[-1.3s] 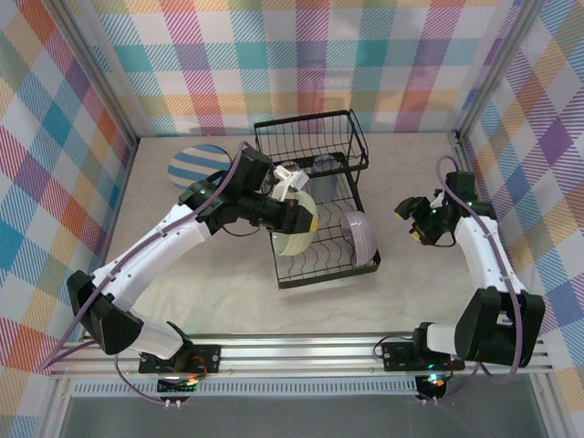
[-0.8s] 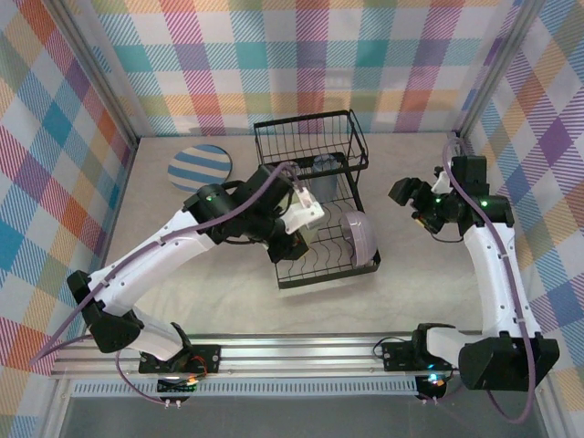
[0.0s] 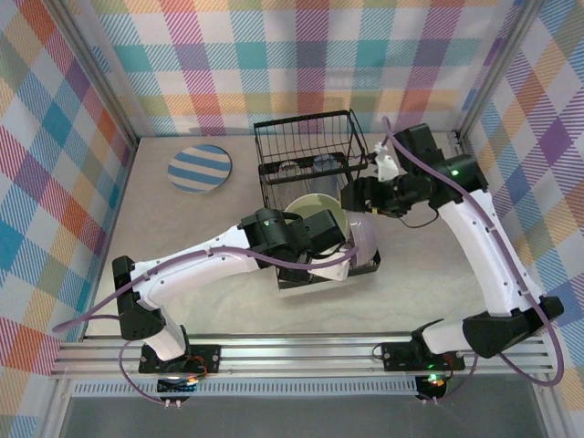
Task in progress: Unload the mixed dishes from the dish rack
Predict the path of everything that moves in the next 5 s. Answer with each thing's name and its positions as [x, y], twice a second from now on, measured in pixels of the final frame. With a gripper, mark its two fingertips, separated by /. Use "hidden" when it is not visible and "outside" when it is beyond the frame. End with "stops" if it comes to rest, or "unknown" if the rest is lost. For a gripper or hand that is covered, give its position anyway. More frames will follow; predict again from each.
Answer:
light green bowl: [315, 224] [315, 225] [315, 227] [315, 228] [313, 229] [313, 228] [333, 213] [400, 173] [439, 166] [442, 167] [434, 163]
robot's left gripper: [309, 259]/[308, 263] [309, 260]/[308, 264] [307, 261]/[306, 265] [305, 262]/[304, 265] [304, 262]/[303, 266] [319, 236]/[311, 272] [324, 214]/[327, 259] [295, 176]/[325, 214] [294, 188]/[324, 203] [289, 213]/[320, 220] [290, 221]/[321, 226]
robot's right gripper: [343, 204]/[367, 208] [334, 217]/[350, 215] [336, 222]/[346, 220] [338, 223]/[342, 222] [337, 224]/[340, 223] [338, 224]/[340, 223] [355, 210]/[358, 210] [429, 183]/[432, 184] [467, 179]/[469, 181] [454, 193]/[456, 194] [448, 181]/[449, 183]

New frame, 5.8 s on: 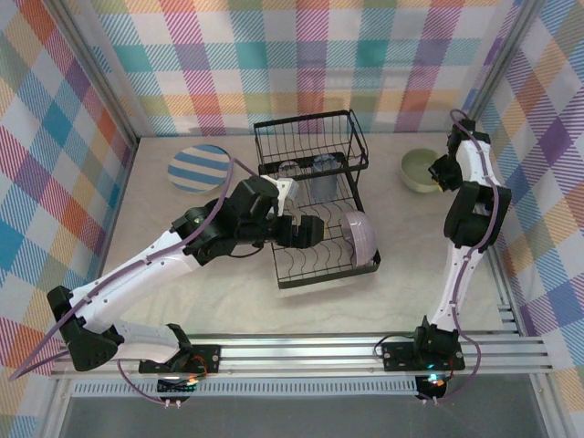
robot's left gripper: [288, 224]/[320, 228] [286, 227]/[318, 231] [277, 227]/[308, 231] [282, 235]/[313, 237] [263, 238]/[289, 232] [265, 247]/[291, 241] [268, 250]/[293, 245] [270, 250]/[294, 245] stops
robot's right gripper: [440, 185]/[441, 187] [438, 180]/[443, 185] [438, 164]/[453, 182] [431, 168]/[450, 195] [374, 212]/[402, 227] [359, 224]/[387, 231] [354, 226]/[380, 230] [350, 223]/[376, 227] [346, 228]/[374, 229] stops

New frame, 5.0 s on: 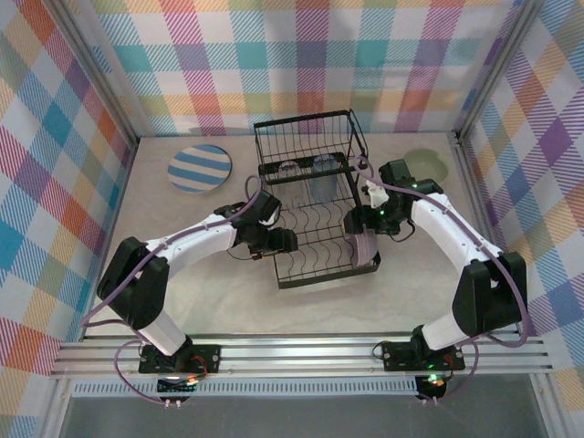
robot's right gripper: [347, 230]/[370, 231] [346, 231]/[370, 231] [344, 232]/[368, 231] [343, 232]/[367, 230] [347, 230]/[372, 227] [352, 230]/[377, 227] [355, 233]/[380, 231] [355, 233]/[380, 228] [353, 229]/[379, 224] [349, 227]/[373, 224] [357, 217]/[358, 217]

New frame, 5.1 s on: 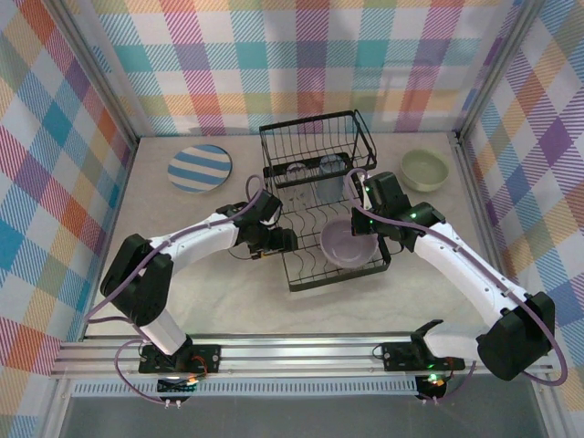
lilac bowl: [349, 243] [354, 243] [351, 241] [351, 241] [351, 241] [351, 242] [349, 242] [344, 235] [343, 229] [346, 231] [347, 231]
robot's left gripper: [272, 253]/[293, 249] [258, 241]/[284, 236] [276, 235]/[303, 236] [311, 235]/[333, 238] [316, 240]/[330, 243] [324, 241]/[326, 241] [324, 241]/[326, 241] [315, 233]/[316, 233] [314, 226]/[316, 226] [318, 229]/[319, 229] [318, 228]/[320, 229]
robot's right gripper: [357, 217]/[358, 217] [358, 225]/[367, 225] [367, 231]/[386, 234] [372, 230]/[398, 237] [371, 232]/[404, 241] [373, 231]/[405, 240] [373, 233]/[406, 241] [369, 234]/[401, 242] [367, 231]/[391, 237] [371, 233]/[385, 237] [373, 235]/[378, 237]

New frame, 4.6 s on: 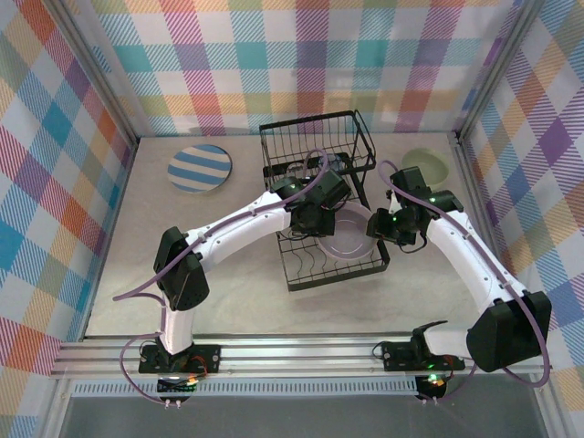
lilac bowl: [347, 231] [348, 231] [351, 235] [361, 233] [371, 231] [401, 215] [422, 182] [429, 163] [430, 161] [432, 158] [428, 162]
robot's left gripper: [318, 229]/[319, 229] [319, 228]/[320, 228] [320, 229]/[323, 229] [311, 218]/[339, 220] [298, 202]/[333, 203] [270, 212]/[303, 212] [257, 227]/[288, 228] [250, 230]/[281, 231] [253, 230]/[285, 229] stops
robot's right gripper: [371, 233]/[384, 237] [373, 235]/[377, 237] [378, 240]/[380, 240] [384, 243]/[385, 244] [399, 240]/[400, 241] [427, 239]/[428, 240] [442, 199]/[443, 200] [447, 167]/[447, 168] [447, 175]/[448, 176] [445, 176]/[445, 178] [441, 180]/[441, 181]

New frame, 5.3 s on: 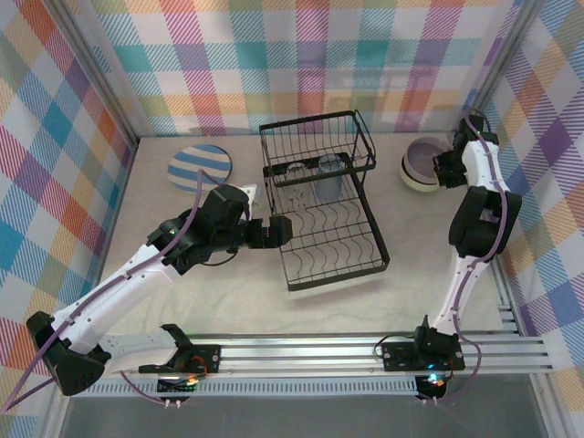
robot's left gripper: [256, 229]/[288, 228] [255, 229]/[287, 226] [259, 227]/[288, 226] [264, 237]/[291, 233] [254, 235]/[281, 227] [244, 231]/[272, 220] [247, 217]/[274, 205] [246, 217]/[273, 204] [247, 220]/[273, 206] [244, 225]/[270, 210] [242, 226]/[269, 211]
robot's right gripper: [440, 179]/[440, 181] [439, 174]/[441, 181] [434, 158]/[441, 179] [422, 173]/[429, 197] [393, 205]/[406, 228] [355, 219]/[380, 226] [311, 228]/[336, 214] [296, 209]/[320, 193] [291, 200]/[317, 184] [290, 194]/[317, 180] [286, 189]/[312, 176]

